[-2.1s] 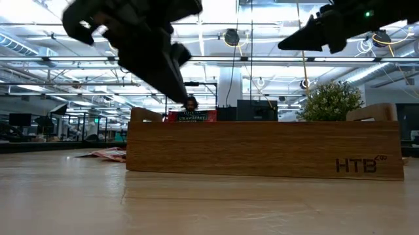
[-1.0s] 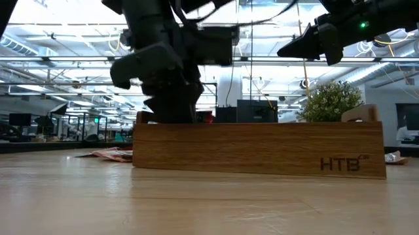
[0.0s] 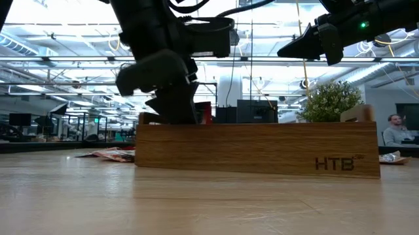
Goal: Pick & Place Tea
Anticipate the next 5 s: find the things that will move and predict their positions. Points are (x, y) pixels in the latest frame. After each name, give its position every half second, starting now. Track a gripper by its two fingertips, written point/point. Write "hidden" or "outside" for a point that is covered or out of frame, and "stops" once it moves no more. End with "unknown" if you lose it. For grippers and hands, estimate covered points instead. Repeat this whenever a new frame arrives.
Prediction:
wooden tea box: (257, 146) (263, 146) (269, 146) (274, 146) stops
red strawberry tea packet: hidden hidden hidden hidden hidden hidden hidden hidden (230, 117) (220, 94) (211, 78)
robot's left gripper: (199, 140)/(199, 140) (201, 135)/(201, 135) (208, 99)/(208, 99) outside (184, 36)/(183, 35) (180, 50)/(180, 49) (180, 51)/(180, 50) (180, 51)/(180, 50) (182, 48)/(181, 47) (189, 52)/(191, 48) (195, 77)/(204, 61)
robot's right gripper: (277, 53)/(277, 53) (276, 53)/(276, 53) (277, 55)/(277, 55) (277, 54)/(277, 54) (254, 98)/(253, 97) (248, 149)/(247, 144) (248, 155)/(247, 151) (250, 160)/(249, 157) (248, 143)/(248, 143) (226, 96)/(226, 95) (217, 85)/(217, 84)

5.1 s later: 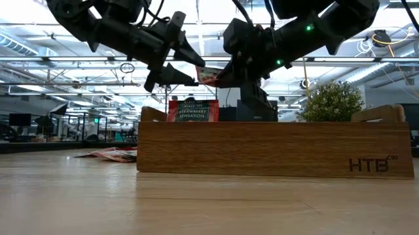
red strawberry tea packet: (210, 76) (209, 75) (208, 72) (204, 73) (198, 77) (194, 84) (194, 104) (195, 125) (192, 136) stops
robot's left gripper: (196, 79)/(206, 63) (202, 72)/(207, 61) (206, 64)/(206, 64) (200, 43)/(200, 43) (181, 25)/(181, 25) (192, 56)/(192, 56) (195, 73)/(194, 72) (198, 77)/(197, 76) (201, 77)/(198, 73) (202, 31)/(199, 23) (187, 11)/(187, 5)
robot's right gripper: (216, 84)/(216, 83) (216, 83)/(216, 82) (214, 85)/(215, 82) (236, 88)/(239, 83) (266, 69)/(269, 68) (266, 69)/(269, 68) (266, 69)/(269, 68) (266, 69)/(269, 68) (266, 70)/(269, 69) (260, 77)/(262, 76) (232, 134)/(231, 131)

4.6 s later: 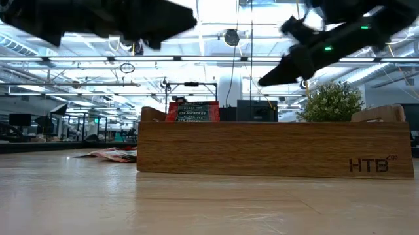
red strawberry tea packet: hidden hidden hidden hidden (206, 86) (204, 80) (201, 72) (201, 72) (201, 71) (202, 71) (201, 53)
robot's left gripper: (197, 19)/(194, 12) (187, 15)/(187, 9) (187, 44)/(187, 41) (187, 44)/(187, 40) (188, 47)/(191, 41) (186, 60)/(191, 52) (187, 67)/(193, 58) (190, 63)/(195, 53) (197, 66)/(202, 56) (200, 63)/(201, 59) (201, 37)/(201, 37)
robot's right gripper: (255, 86)/(256, 85) (228, 144)/(227, 140) (226, 155)/(226, 152) (229, 144)/(228, 144) (214, 101)/(214, 101) (209, 83)/(209, 83) (207, 80)/(207, 80) (207, 80)/(207, 80) (207, 79)/(207, 79) (207, 79)/(207, 79) (220, 87)/(222, 83)

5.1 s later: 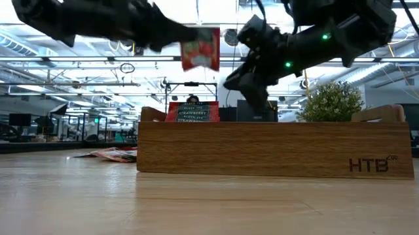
wooden tea box: (274, 146) (274, 146) (274, 146) (274, 146) (274, 146) (274, 146) (274, 146) (274, 146) (275, 146) (271, 145) (261, 145)
red strawberry tea packet: (200, 49) (193, 56) (197, 89) (195, 105) (195, 119) (194, 131) stops
robot's left gripper: (197, 30)/(197, 30) (188, 25)/(188, 25) (197, 67)/(197, 67) (194, 89)/(194, 89) (198, 85)/(195, 83) (199, 23)/(196, 15) (207, 79)/(207, 79) (204, 116)/(204, 116) (193, 148)/(193, 148) (198, 147)/(198, 147) (199, 142)/(199, 142)
robot's right gripper: (226, 86)/(228, 82) (248, 70)/(250, 68) (247, 70)/(249, 69) (247, 71)/(249, 69) (247, 71)/(249, 69) (248, 75)/(250, 72) (249, 78)/(251, 76) (250, 80)/(252, 78) stops

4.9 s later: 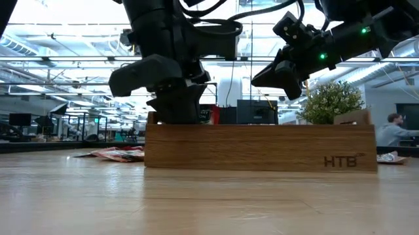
red strawberry tea packet: (138, 151) (138, 151) (138, 151) (138, 151) (138, 151) (138, 151) (138, 151) (140, 146) (166, 95) (187, 76) (194, 96)
robot's left gripper: (199, 144)/(199, 144) (198, 138)/(198, 138) (207, 123)/(207, 124) (182, 58)/(182, 59) (131, 112)/(140, 112) (134, 144)/(144, 145) (129, 153)/(139, 155) (132, 154)/(133, 154) (158, 104)/(158, 104) (181, 102)/(181, 102) (185, 128)/(188, 131)

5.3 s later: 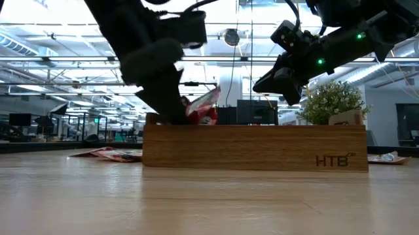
wooden tea box: (255, 145) (255, 145) (255, 145) (255, 145) (255, 145) (255, 145) (257, 145) (255, 145) (244, 144) stops
red strawberry tea packet: (192, 133) (192, 133) (192, 133) (192, 133) (192, 133) (192, 133) (194, 133) (198, 132) (184, 130) stops
red strawberry tea packet: (198, 108) (200, 116) (200, 115) (195, 117) (189, 120) (184, 124) (185, 129) (188, 131) (181, 129) (180, 127) (179, 125)
robot's left gripper: (186, 123)/(190, 127) (192, 84)/(196, 81) (212, 84)/(212, 84) (210, 117)/(210, 117) (201, 128)/(201, 128) (189, 107)/(189, 107) (188, 146)/(188, 146) (189, 152)/(190, 152) (199, 120)/(199, 119) (184, 92)/(185, 91) (128, 100)/(133, 101)

